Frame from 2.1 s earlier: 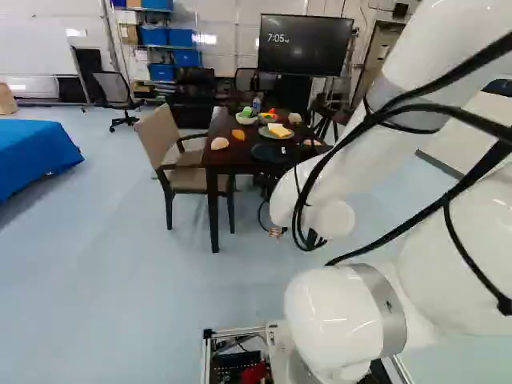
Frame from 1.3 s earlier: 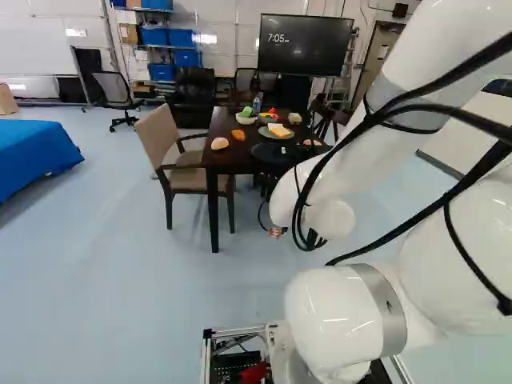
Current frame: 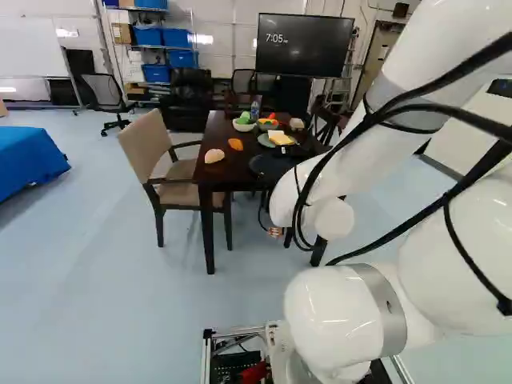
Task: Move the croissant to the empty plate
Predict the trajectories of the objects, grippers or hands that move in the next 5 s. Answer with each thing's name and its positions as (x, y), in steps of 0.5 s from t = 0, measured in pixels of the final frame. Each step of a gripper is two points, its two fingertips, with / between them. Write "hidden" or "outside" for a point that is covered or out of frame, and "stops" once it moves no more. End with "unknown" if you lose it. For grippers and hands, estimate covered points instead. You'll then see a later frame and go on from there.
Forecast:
orange-brown croissant: (235, 144) (238, 152) (236, 159) (233, 166) stops
robot's right gripper: (264, 176)/(299, 176) (264, 176)/(299, 176) (264, 176)/(299, 176) (264, 176)/(299, 176) (264, 174)/(298, 174) (260, 162)/(294, 162) (253, 154)/(285, 153) (249, 146)/(280, 145) (238, 148)/(268, 145) (231, 150)/(260, 146) (225, 153)/(253, 149)

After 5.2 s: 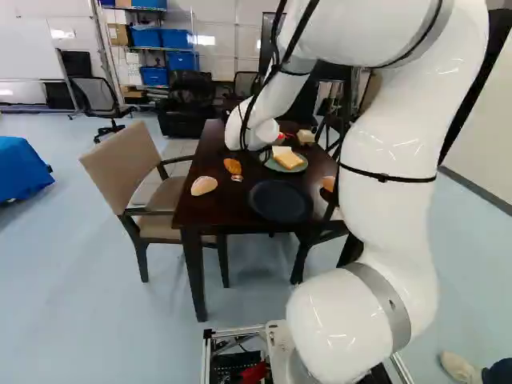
orange-brown croissant: (233, 166) (233, 166) (233, 166) (233, 166) (234, 166) (235, 166) (235, 165) (236, 163) (238, 161) (241, 158) (249, 156)
robot's right gripper: (223, 157)/(250, 152) (218, 162)/(244, 157) (220, 169)/(247, 164) (222, 169)/(248, 164) (224, 169)/(245, 165) (227, 168)/(242, 166) (227, 168)/(241, 166) (228, 163)/(242, 161) (229, 162)/(243, 159) (232, 160)/(248, 157) (241, 158)/(257, 155)

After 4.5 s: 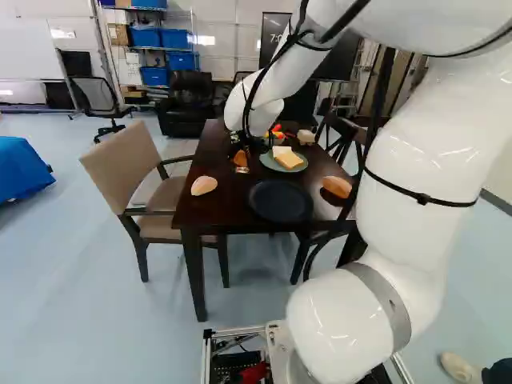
orange-brown croissant: (241, 158) (249, 156) (257, 154) (262, 153) (266, 153) (272, 161) (277, 168) (281, 176) (283, 181) (280, 185) (277, 189)
robot's right gripper: (232, 160)/(248, 157) (241, 158)/(257, 155) (250, 154)/(266, 152) (257, 153)/(273, 151) (257, 155)/(274, 154) (258, 162)/(276, 160) (265, 171)/(283, 169) (272, 179)/(291, 178) (273, 182)/(291, 181) (271, 186)/(288, 184) (269, 189)/(286, 187)

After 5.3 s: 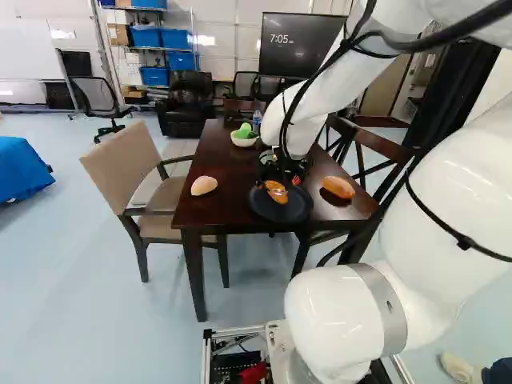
orange-brown croissant: (276, 192) (276, 192) (276, 192) (276, 192) (276, 192) (276, 192) (276, 192) (274, 186) (272, 177) (270, 167) (268, 160)
robot's right gripper: (264, 188)/(292, 185) (262, 186)/(295, 183) (264, 183)/(298, 180) (269, 180)/(304, 178) (273, 178)/(309, 176) (276, 173)/(314, 171) stops

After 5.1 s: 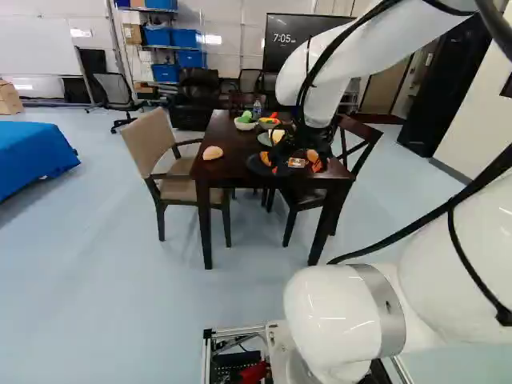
robot's right gripper: (276, 173)/(314, 171) (276, 173)/(314, 171) (276, 173)/(313, 172) (273, 174)/(310, 172) (271, 175)/(306, 173) (267, 176)/(301, 174) stops

